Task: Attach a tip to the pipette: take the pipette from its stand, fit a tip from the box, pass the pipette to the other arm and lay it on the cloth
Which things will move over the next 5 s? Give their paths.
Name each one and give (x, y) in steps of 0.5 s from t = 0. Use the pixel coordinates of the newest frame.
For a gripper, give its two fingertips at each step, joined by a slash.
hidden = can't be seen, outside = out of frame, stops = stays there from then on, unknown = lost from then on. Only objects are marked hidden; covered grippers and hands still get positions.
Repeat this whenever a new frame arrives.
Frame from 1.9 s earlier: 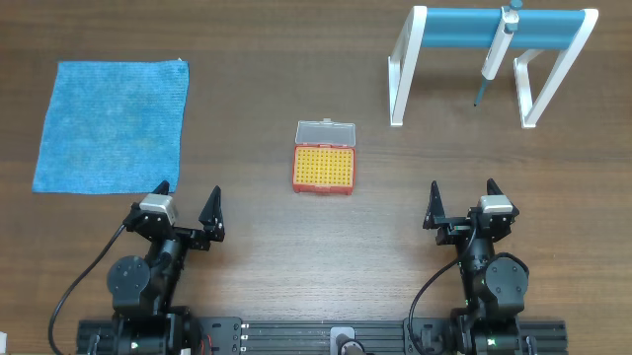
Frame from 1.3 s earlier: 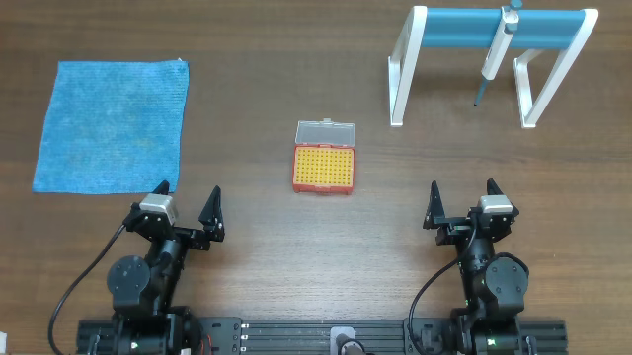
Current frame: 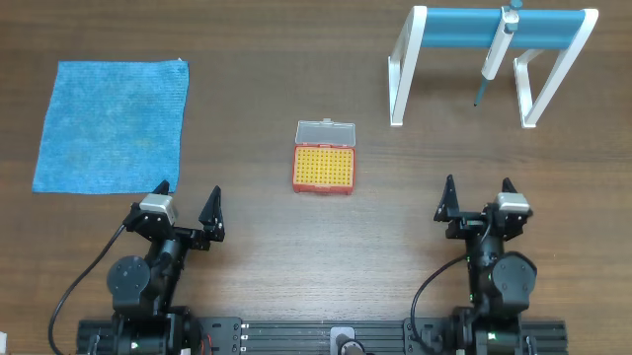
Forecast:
white and blue pipette: (499, 47) (499, 47) (499, 47) (499, 47) (499, 47) (496, 45) (492, 42) (488, 39) (423, 77) (339, 128) (322, 135)
robot's right gripper: (452, 175)/(504, 179) (464, 110)/(516, 114) (460, 72)/(511, 71) (467, 64)/(518, 65) (468, 55)/(519, 57) (488, 55)/(500, 56) (491, 55)/(496, 55) (496, 43)/(502, 43) (389, 94)/(394, 92) (326, 131)/(330, 128) (311, 146)/(315, 143)

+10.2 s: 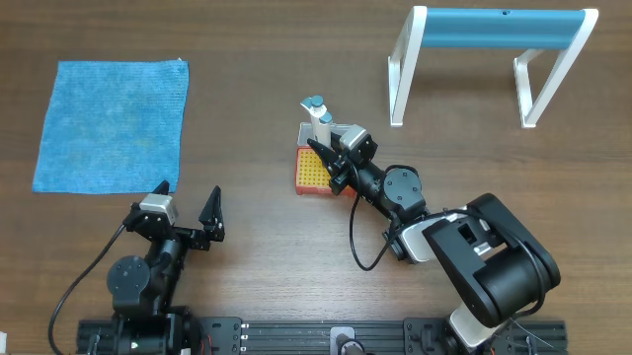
white and blue pipette: (320, 128) (320, 127) (323, 114) (327, 110) (332, 106) (327, 116) (322, 125) (320, 132) (317, 138) stops
yellow pipette tip: hidden hidden (323, 163) (321, 166) (319, 170) (318, 192) (318, 210) (318, 216) (319, 221) stops
robot's left gripper: (167, 178)/(215, 184) (167, 178)/(215, 184) (167, 178)/(215, 184) (167, 178)/(215, 184) (167, 178)/(215, 184) (191, 186)/(204, 176) (203, 123)/(220, 126) (294, 104)/(291, 141) (312, 111)/(304, 158) (328, 107)/(322, 154) (331, 117)/(330, 122)
robot's right gripper: (314, 137)/(318, 134) (314, 136)/(318, 132) (314, 119)/(318, 115) (315, 121)/(319, 116) (317, 117)/(321, 113) (316, 118)/(320, 114) (308, 152)/(310, 148) (306, 161)/(307, 157) (304, 165)/(305, 160) (303, 168)/(305, 163) (299, 195)/(306, 155)

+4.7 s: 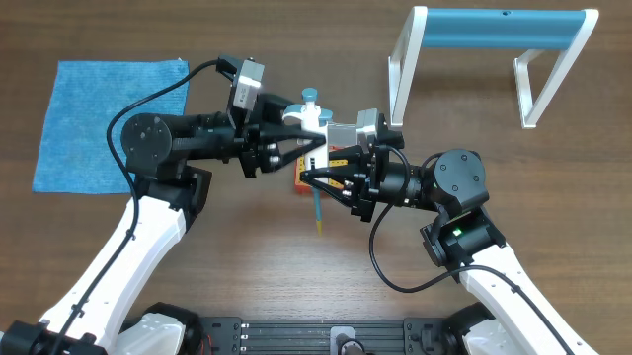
white and blue pipette: (314, 145) (318, 139) (240, 154) (146, 139) (81, 102) (97, 105) (110, 108) (108, 111) (106, 114) stops
yellow pipette tip: (319, 229) (320, 220) (267, 225) (178, 208) (93, 177) hidden hidden hidden hidden hidden hidden
robot's left gripper: (327, 121)/(326, 130) (325, 110)/(325, 115) (221, 94)/(223, 92) (115, 113)/(121, 108) (90, 71)/(98, 71) (98, 76)/(106, 77) (114, 79)/(121, 80) (104, 86)/(111, 85) (107, 84)/(114, 84) (108, 86)/(115, 85) (96, 90)/(131, 88)
robot's right gripper: (303, 170)/(304, 166) (311, 186)/(318, 148) (402, 143)/(412, 115) (401, 149)/(406, 125) (396, 127)/(416, 132) (426, 112)/(456, 125) (426, 120)/(456, 134) stops

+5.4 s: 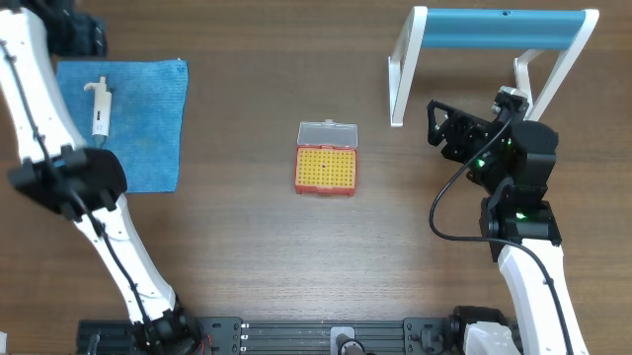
robot's left gripper: (53, 35)/(99, 33) (54, 51)/(124, 51) (131, 220)/(174, 207) (152, 213)/(188, 198) (154, 240)/(190, 221) (131, 163)/(179, 162) (153, 176)/(198, 176) stops
robot's right gripper: (432, 103)/(463, 115) (462, 115)/(510, 117) (466, 206)/(523, 202) (466, 223)/(518, 227) (462, 235)/(512, 239) (462, 235)/(513, 239) (462, 235)/(513, 239) (462, 235)/(513, 239) (468, 211)/(521, 215) (436, 184)/(482, 179) (435, 184)/(482, 179)

